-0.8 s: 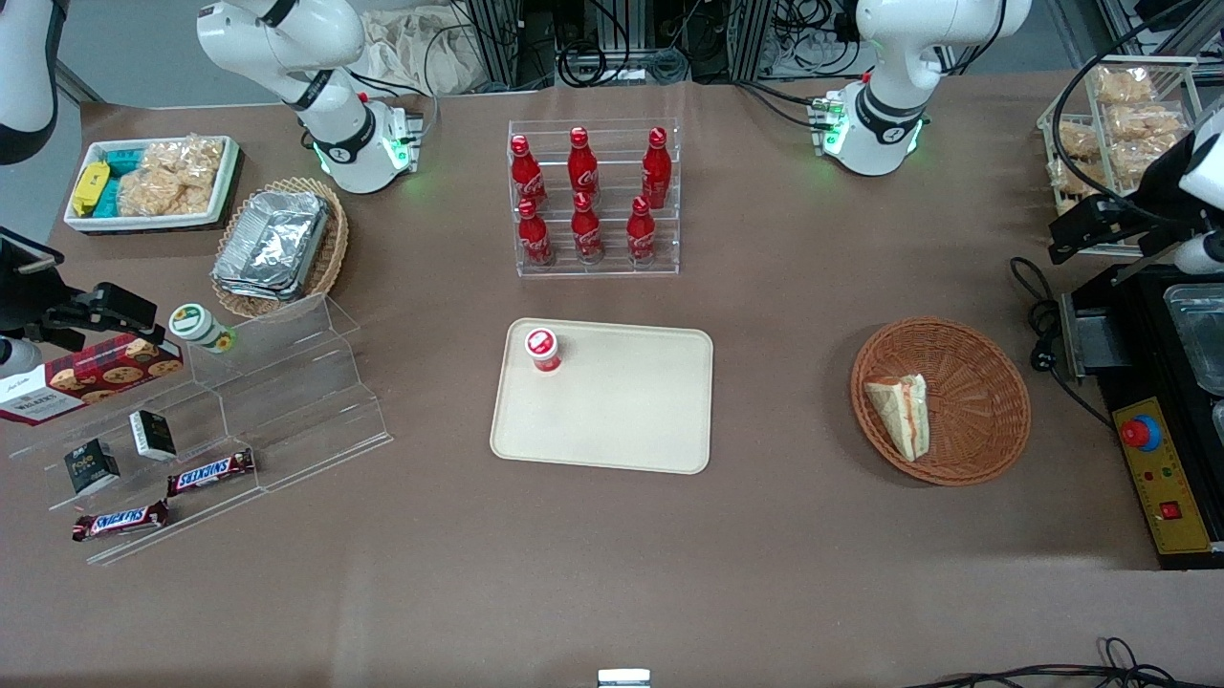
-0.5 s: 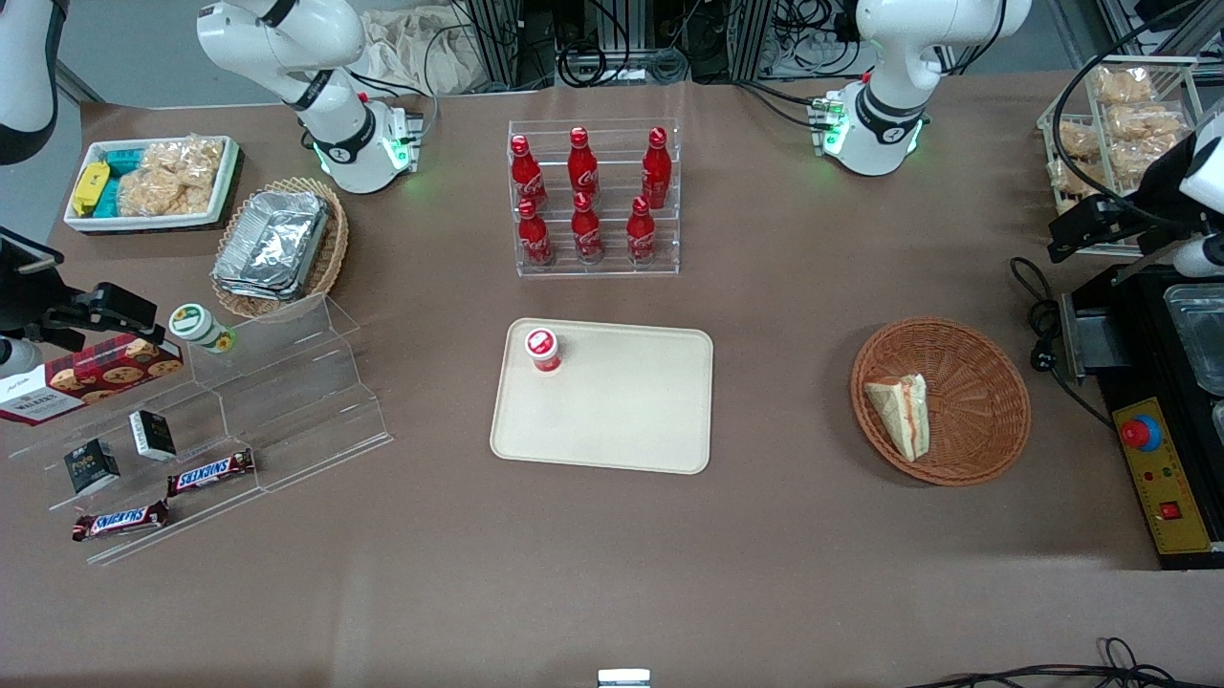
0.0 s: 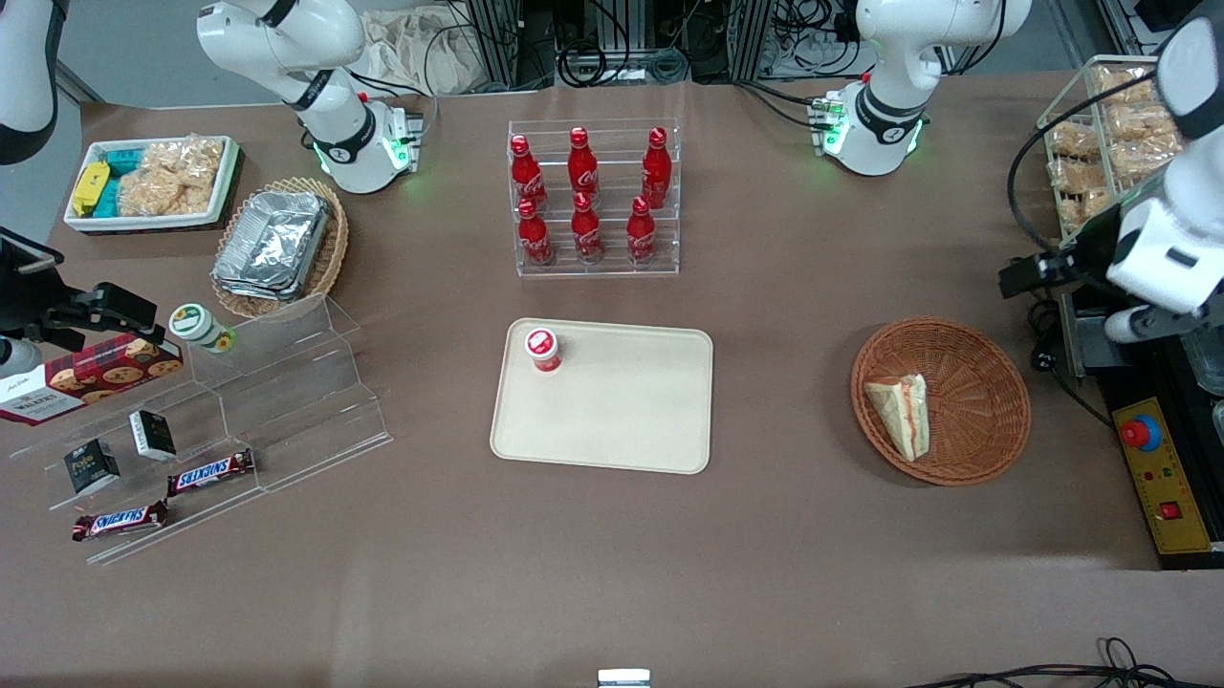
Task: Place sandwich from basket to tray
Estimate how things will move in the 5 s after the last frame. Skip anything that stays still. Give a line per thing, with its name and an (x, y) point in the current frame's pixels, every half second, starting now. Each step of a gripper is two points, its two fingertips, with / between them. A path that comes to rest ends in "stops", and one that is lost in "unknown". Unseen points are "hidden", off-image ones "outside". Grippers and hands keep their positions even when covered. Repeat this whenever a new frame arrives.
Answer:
wrapped triangular sandwich: (901, 413) (901, 413) (901, 413) (901, 413) (902, 395) (887, 348) (852, 289) (735, 357) hidden hidden hidden
gripper: (1008, 302)/(1079, 287) (942, 361)/(1001, 345) (900, 402)/(949, 385) (886, 419)/(929, 403) (896, 412)/(909, 407) (918, 340)/(932, 337) (844, 268)/(856, 265) (720, 337)/(730, 334) (673, 391)/(682, 388) (656, 402)/(680, 394) (674, 400)/(728, 374)

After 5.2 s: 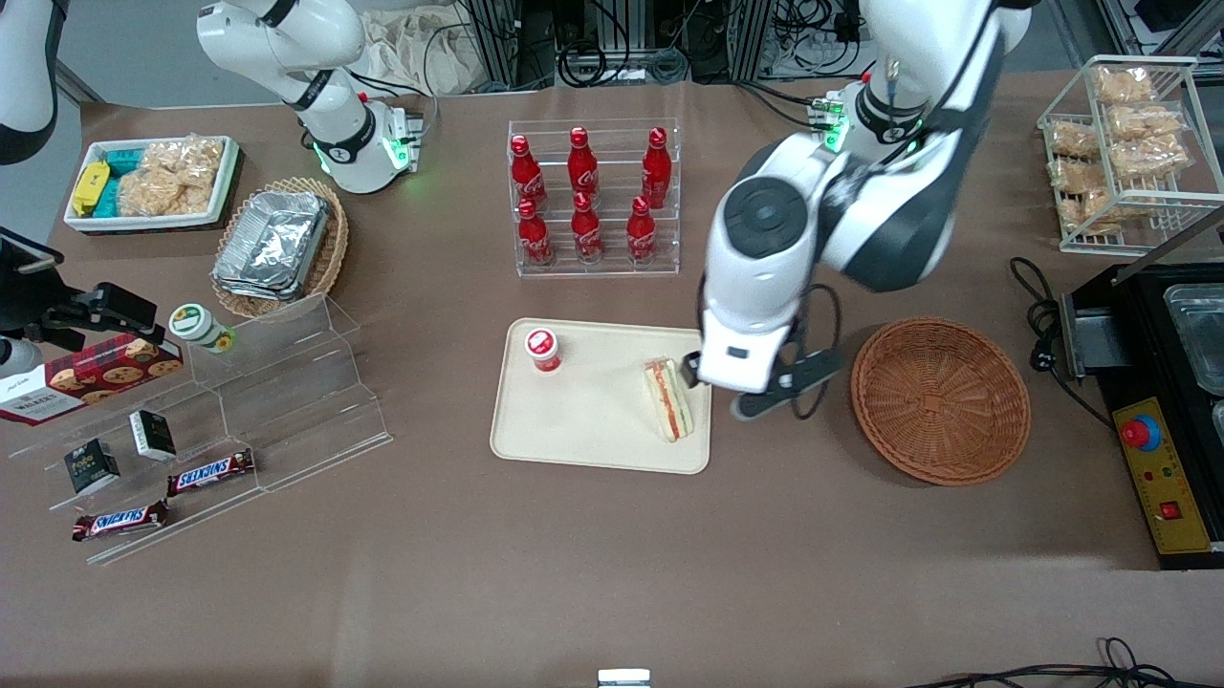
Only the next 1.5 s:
gripper: (710, 391)/(766, 360) (838, 367)/(899, 331) (970, 327)/(1039, 303) (1045, 277)/(1120, 265)

